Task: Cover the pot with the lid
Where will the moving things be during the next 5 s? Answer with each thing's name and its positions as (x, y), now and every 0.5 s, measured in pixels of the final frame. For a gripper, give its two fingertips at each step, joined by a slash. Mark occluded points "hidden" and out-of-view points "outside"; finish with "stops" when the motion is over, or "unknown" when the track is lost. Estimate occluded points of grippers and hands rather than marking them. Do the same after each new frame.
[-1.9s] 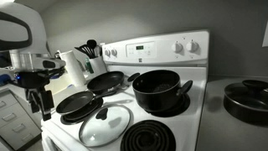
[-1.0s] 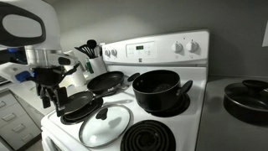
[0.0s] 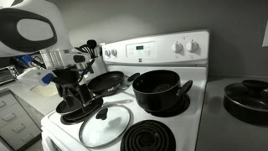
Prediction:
black robot gripper: (70, 107)/(86, 112) (70, 106)/(86, 112) (77, 103)/(92, 110) (86, 104)/(100, 111) (94, 106)/(108, 113) (99, 107)/(113, 114) (98, 109)/(112, 117) (95, 112)/(110, 119) (94, 114)/(109, 119) (97, 115)/(107, 118) (99, 115)/(106, 117)

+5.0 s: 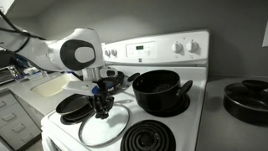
glass lid with black knob: (104, 125) (103, 123) (97, 116) (98, 107) (113, 92) (128, 77) (142, 68) (153, 70) (154, 71) stops
black robot gripper: (99, 115)/(106, 117) (98, 113)/(104, 115) (92, 106)/(99, 107) (93, 96)/(100, 97) (107, 81)/(114, 81) (121, 66)/(129, 65) (134, 58)/(143, 57) (146, 61)/(154, 60) (148, 63)/(157, 61) stops

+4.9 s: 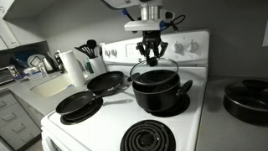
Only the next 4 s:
glass lid with black knob: (154, 71) (156, 75) (157, 77) (155, 79) (155, 81) (156, 84) (157, 83) (158, 81) (158, 80)
black robot gripper: (148, 63)/(157, 62) (150, 67)/(159, 66) (151, 69)/(160, 69) (150, 71)/(158, 71) (149, 73)/(158, 73) (149, 75)/(158, 75) (149, 75)/(159, 74) stops

